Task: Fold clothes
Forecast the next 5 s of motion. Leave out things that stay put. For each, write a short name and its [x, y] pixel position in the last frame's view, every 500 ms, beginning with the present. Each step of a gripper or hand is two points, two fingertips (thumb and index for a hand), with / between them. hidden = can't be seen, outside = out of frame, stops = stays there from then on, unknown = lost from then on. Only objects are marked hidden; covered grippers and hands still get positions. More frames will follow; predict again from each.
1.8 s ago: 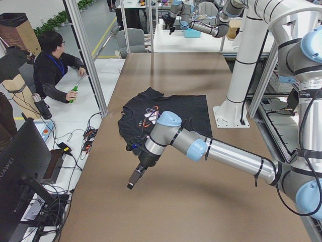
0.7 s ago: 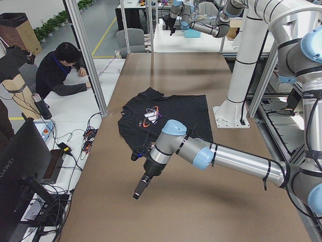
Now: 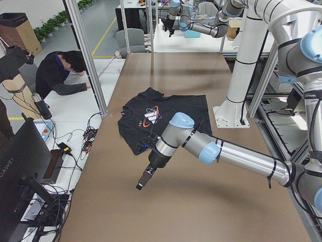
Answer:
left gripper: [138, 189]/[139, 187] [131, 169]/[132, 167] [125, 148]/[126, 146] [121, 140]/[122, 138] [119, 140]/[120, 138] [117, 140]/[118, 138] [116, 140]/[117, 138] stops
right gripper: [170, 37]/[171, 36] [162, 43]/[163, 42] [155, 50]/[156, 49] [152, 59]/[153, 58] [151, 71]/[152, 69] [150, 82]/[151, 80] [150, 88]/[151, 86] [151, 89]/[151, 87] [151, 90]/[151, 89] [150, 88]/[150, 87] [149, 87]/[149, 86]
hand on the left: [91, 83]/[94, 84] [91, 83]/[94, 84] [91, 83]/[94, 84] [91, 83]/[93, 83] [90, 81]/[93, 82] [89, 80]/[92, 81] [78, 68]/[80, 67] [71, 65]/[73, 64] [64, 62]/[67, 62] [63, 62]/[65, 61] [63, 61]/[65, 60]
hand on the right: [83, 73]/[80, 76] [83, 73]/[81, 75] [83, 73]/[81, 75] [83, 72]/[82, 74] [83, 69]/[83, 71] [83, 67]/[84, 69] stops

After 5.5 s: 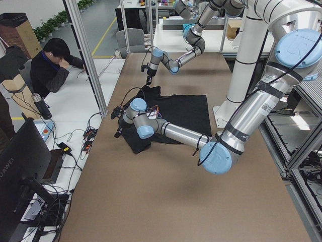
left gripper: [116, 137]/[117, 136] [116, 138]/[117, 136] [116, 138]/[117, 137] [118, 137]/[119, 135] [120, 137]/[122, 134] [124, 144]/[126, 140] [129, 151]/[130, 147] [132, 156]/[134, 152] [134, 152]/[136, 149] [137, 144]/[138, 143] [141, 124]/[141, 123]
right gripper: [147, 85]/[148, 84] [144, 92]/[145, 91] [141, 98]/[142, 97] [141, 98]/[142, 97] [141, 98]/[142, 96] [141, 97]/[142, 94] [141, 95]/[143, 93] stops

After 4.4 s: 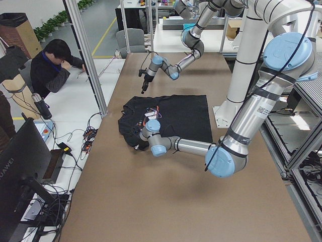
left gripper: [136, 148]/[137, 147] [140, 128]/[141, 127] [143, 109]/[143, 108] [138, 110]/[139, 108] [137, 112]/[138, 109] [150, 119]/[151, 116] [167, 132]/[167, 128] [177, 145]/[176, 141] [180, 149]/[179, 145] stops
right gripper: [142, 94]/[143, 91] [142, 94]/[143, 91] [142, 94]/[143, 91] [142, 94]/[143, 91] [145, 92]/[146, 90] [161, 85]/[161, 82] [177, 81]/[177, 79] [193, 87]/[194, 84] [201, 91]/[201, 89] [203, 93]/[202, 91] [204, 95]/[204, 93]
hand on the left: [64, 62]/[66, 60] [63, 62]/[65, 61] [63, 62]/[65, 61] [63, 62]/[65, 60] [64, 61]/[66, 59] [65, 59]/[67, 57] [65, 58]/[67, 57] [61, 56]/[63, 55] [63, 59]/[66, 58] [69, 66]/[72, 66] [75, 72]/[78, 73]
hand on the right: [83, 67]/[84, 71] [83, 67]/[84, 71] [83, 67]/[84, 71] [83, 66]/[84, 70] [83, 64]/[84, 67] [78, 56]/[80, 54] [72, 53]/[72, 50] [68, 52]/[68, 49] [69, 57]/[69, 55] [73, 65]/[72, 66] [76, 74]/[74, 76]

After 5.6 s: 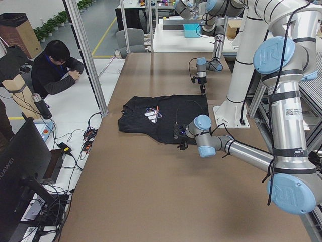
black printed T-shirt: [168, 118] [168, 118] [168, 118] [168, 118] [168, 118] [168, 117] [173, 113] [180, 109] [182, 109] [180, 109] [172, 110]
left gripper: [181, 150]/[179, 146] [194, 145]/[192, 141] [205, 145]/[204, 142] [212, 148]/[210, 145] [211, 146]/[210, 144] [211, 140]/[211, 138] [210, 129]/[210, 128] [209, 117]/[208, 116] [204, 113]/[204, 112] [192, 112]/[192, 111] [170, 113]/[170, 111]
right gripper: [204, 94]/[203, 93] [203, 93]/[203, 92] [203, 92]/[202, 91] [202, 92]/[201, 91] [201, 92]/[201, 91] [202, 91]/[201, 90] [206, 83]/[205, 82] [211, 73]/[210, 72] [204, 69]/[204, 68] [194, 68]/[194, 67] [182, 71]/[182, 70]

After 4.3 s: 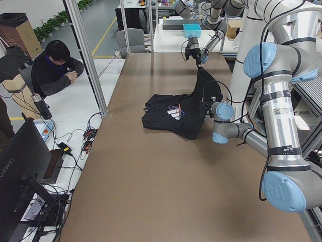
black printed T-shirt: [183, 109] [175, 110] [168, 111] [167, 108] [166, 109] [165, 110] [164, 112] stops
left gripper: [201, 112]/[201, 110] [179, 112]/[180, 111] [159, 113]/[159, 112] [151, 119]/[152, 117] [146, 122]/[146, 121] [144, 124]/[144, 122] [143, 125]/[144, 122] [142, 126]/[143, 122] stops
right gripper: [200, 68]/[199, 67] [187, 70]/[187, 69] [175, 72]/[176, 71] [165, 72]/[166, 71] [159, 75]/[159, 74] [156, 77]/[156, 76] [155, 78]/[155, 76] [155, 79]/[154, 77] [156, 80]/[154, 78] [164, 84]/[162, 81] [172, 88]/[171, 86]

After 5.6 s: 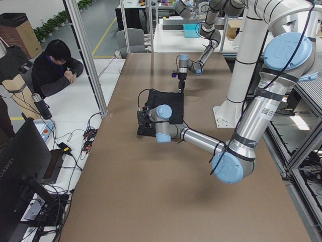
black printed T-shirt: [163, 114] [163, 114] [167, 114] [175, 114] [178, 114] stops
left gripper: [143, 129]/[144, 124] [143, 129]/[144, 124] [143, 129]/[143, 124] [144, 130]/[142, 125] [146, 129]/[144, 125] [150, 128]/[148, 124] [161, 134]/[158, 130] [171, 139]/[169, 135] [180, 144]/[178, 140] [179, 141]/[177, 138] [178, 138]/[177, 137]
right gripper: [182, 93]/[181, 91] [183, 93]/[183, 91] [191, 94]/[191, 93] [204, 96]/[204, 95] [204, 95]/[204, 93] [199, 93]/[198, 91] [192, 91]/[192, 88] [186, 88]/[186, 86] [181, 86]/[181, 84] stops

